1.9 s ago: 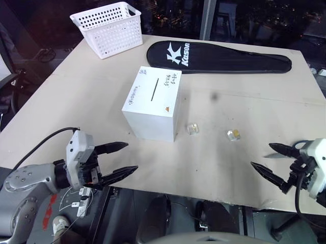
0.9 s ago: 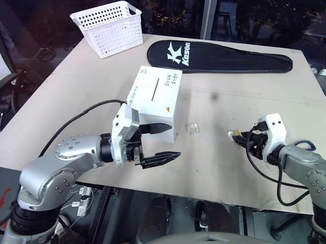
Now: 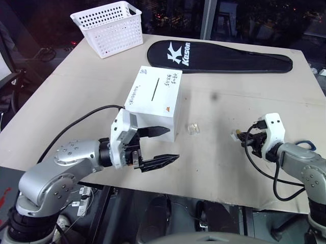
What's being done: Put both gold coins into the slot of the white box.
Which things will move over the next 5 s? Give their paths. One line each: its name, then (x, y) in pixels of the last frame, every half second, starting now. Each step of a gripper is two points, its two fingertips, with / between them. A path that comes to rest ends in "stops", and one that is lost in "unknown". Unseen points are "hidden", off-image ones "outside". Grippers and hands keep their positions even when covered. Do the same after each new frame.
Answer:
gold coin: (238, 133) (237, 127) (209, 127) (193, 132) (191, 138) (185, 133) (185, 132) (187, 134) (188, 134) (188, 138) (186, 135)
left gripper: (170, 130)/(179, 156) (171, 123)/(180, 144) (183, 120)/(187, 135) (185, 126)/(187, 137) (185, 129)/(187, 137) (184, 130)/(187, 139) (184, 134)/(189, 142) (182, 128)/(184, 139) (182, 133)/(182, 136) (184, 134)/(184, 137) (182, 135)/(184, 140)
right gripper: (240, 133)/(237, 135) (237, 128)/(235, 130) (211, 126)/(208, 131) (195, 129)/(192, 135) (193, 135)/(189, 140) (188, 130)/(184, 137) (188, 129)/(184, 137) (190, 131)/(186, 137) (191, 131)/(186, 137) (191, 135)/(187, 141) (188, 132)/(184, 139)

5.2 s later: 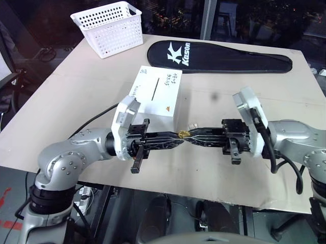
left gripper: (182, 135)/(184, 141) (182, 133)/(184, 142) (183, 132)/(184, 143) (182, 130)/(182, 144) (185, 129)/(186, 141) (189, 129)/(190, 138) (190, 130)/(191, 137) (184, 134)/(184, 141) (182, 135)/(182, 141) stops

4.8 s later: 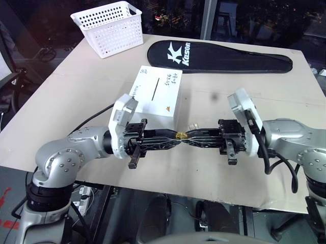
gold coin: (182, 136) (183, 138) (184, 138) (185, 139) (181, 133) (176, 126) hidden hidden hidden hidden hidden
left gripper: (180, 134)/(181, 141) (183, 132)/(183, 139) (184, 131)/(185, 138) (186, 133)/(186, 137) (181, 126)/(181, 129) (176, 119)/(176, 121) (159, 83)/(161, 85) (149, 76)/(151, 77) (152, 76)/(155, 77) (156, 77)/(158, 78) (154, 79)/(162, 80)
right gripper: (184, 133)/(181, 140) (186, 135)/(182, 142) (186, 135)/(182, 142) (187, 136)/(182, 142) (188, 130)/(183, 147) (188, 124)/(184, 151) (210, 96)/(200, 124) (228, 79)/(217, 107) (229, 78)/(220, 106) (231, 81)/(223, 109) (231, 81)/(223, 110)

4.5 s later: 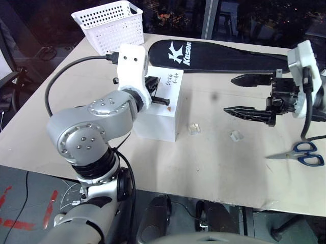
left gripper: (156, 77)/(158, 78) (154, 79)/(162, 80) (151, 80)/(165, 83) (139, 68)/(153, 69) (138, 93)/(152, 104) (141, 124)/(155, 144) (144, 133)/(157, 155) (149, 139)/(161, 164) (150, 144)/(161, 172) (149, 132)/(161, 160) (157, 137)/(171, 163)
right gripper: (231, 81)/(223, 109) (231, 81)/(223, 110) (231, 82)/(224, 110) (231, 83)/(223, 111) (236, 104)/(227, 129) (244, 121)/(231, 143) (222, 124)/(211, 137) (197, 123)/(190, 129) stops

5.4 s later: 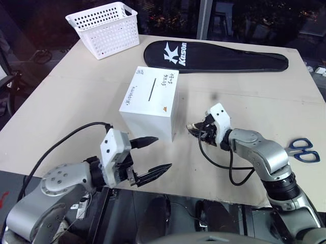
gold coin: (191, 127) (190, 128) (188, 128) (189, 127) (191, 125) (199, 121) (200, 117) (188, 115) (183, 115) (183, 116) (176, 114)
left gripper: (158, 139)/(172, 164) (164, 136)/(178, 162) (163, 140)/(178, 168) (163, 143)/(178, 172) (163, 143)/(178, 173) (161, 133)/(176, 159) (163, 117)/(174, 136) (175, 105)/(182, 118) (178, 110)/(182, 118) (179, 113)/(181, 118) (172, 113)/(175, 117)
right gripper: (194, 124)/(187, 129) (192, 126)/(190, 128) (192, 126)/(189, 128) (192, 126)/(190, 128) (194, 124)/(192, 126) (201, 121)/(199, 123) (204, 115)/(202, 119) (194, 112)/(192, 117) (188, 112)/(186, 118) (187, 112)/(186, 118) (192, 109)/(189, 122)

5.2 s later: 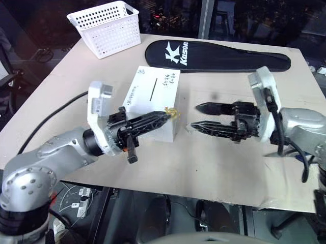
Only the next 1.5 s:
gold coin: (172, 113) (147, 72) (155, 80) (156, 83)
left gripper: (168, 113)/(171, 116) (145, 74)/(148, 75) (153, 82)/(156, 83) (154, 84)/(157, 85)
right gripper: (195, 107)/(191, 124) (216, 95)/(208, 120) (233, 87)/(224, 114) (245, 82)/(236, 111)

